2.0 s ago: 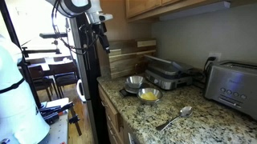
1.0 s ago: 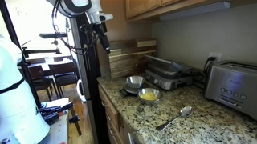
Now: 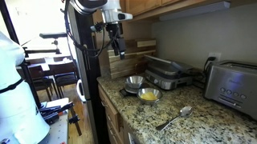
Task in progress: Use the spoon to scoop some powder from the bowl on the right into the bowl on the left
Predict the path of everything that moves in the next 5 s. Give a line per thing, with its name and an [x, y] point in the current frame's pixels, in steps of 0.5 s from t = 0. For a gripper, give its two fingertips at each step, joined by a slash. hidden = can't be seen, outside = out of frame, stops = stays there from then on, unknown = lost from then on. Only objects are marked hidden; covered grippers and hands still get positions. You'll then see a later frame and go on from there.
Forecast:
gripper: [123, 59]/[118, 56] [125, 61]/[119, 58] [134, 64]/[128, 60] [153, 83]/[142, 77] [159, 93]/[146, 85] [162, 96]/[149, 87] [179, 108]/[162, 98] [187, 119]/[169, 107] [187, 123]/[170, 111] [184, 123]/[172, 115] [183, 124]/[180, 122]

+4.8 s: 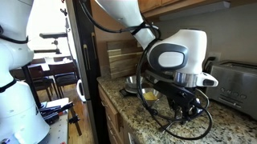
metal spoon: [177, 119] [179, 122] [177, 114] [167, 102] [156, 94] [151, 92] [150, 92] [149, 93] [150, 94] [153, 92] [157, 89]
gripper: [184, 124]/[177, 119] [182, 124]/[181, 123] [180, 117]/[178, 116] [171, 102]/[169, 102] [157, 95]/[155, 95] [152, 94]/[150, 94] [152, 94]/[150, 94] [153, 96]/[152, 96] [154, 98]/[152, 98] [156, 95]/[155, 95] [161, 92]/[160, 92]

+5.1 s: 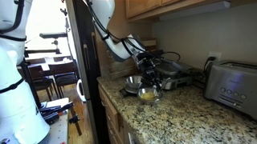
metal spoon: [158, 89] [161, 92] [160, 94] [155, 96] [151, 98] [151, 98] [151, 97] [152, 97] [152, 94] [151, 89] [148, 83]
gripper: [161, 92]/[160, 92] [164, 94]/[163, 95] [162, 96]/[161, 97] [155, 100]/[154, 100] [154, 100]/[153, 100] [154, 100]/[153, 100] [154, 99]/[153, 100] [156, 97]/[155, 97] [154, 95]/[153, 96] [154, 90]/[152, 90] [151, 84]/[150, 84]

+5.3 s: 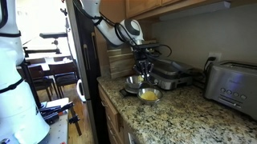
metal spoon: [145, 81] [144, 77] [146, 75] [147, 74] [145, 73] [142, 71] [141, 68] [142, 68] [149, 72] [157, 84] [166, 98]
gripper: [147, 81]/[146, 81] [145, 77]/[144, 77] [147, 76]/[146, 76] [148, 76]/[147, 76] [146, 74]/[145, 75] [143, 71]/[143, 71] [142, 67]/[141, 67] [143, 68]/[143, 68] [151, 70]/[150, 71] [161, 80]/[160, 81] [172, 99]/[171, 99]

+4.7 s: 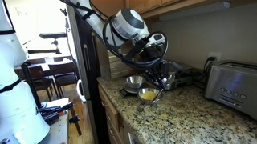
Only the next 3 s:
metal spoon: [161, 91] [169, 105] [174, 114] stops
gripper: [166, 89]/[165, 89] [176, 106]/[175, 106] [179, 113]/[177, 113] [177, 114]/[176, 113] [177, 110]/[169, 108] [182, 98]/[165, 98] [169, 84]/[152, 84]

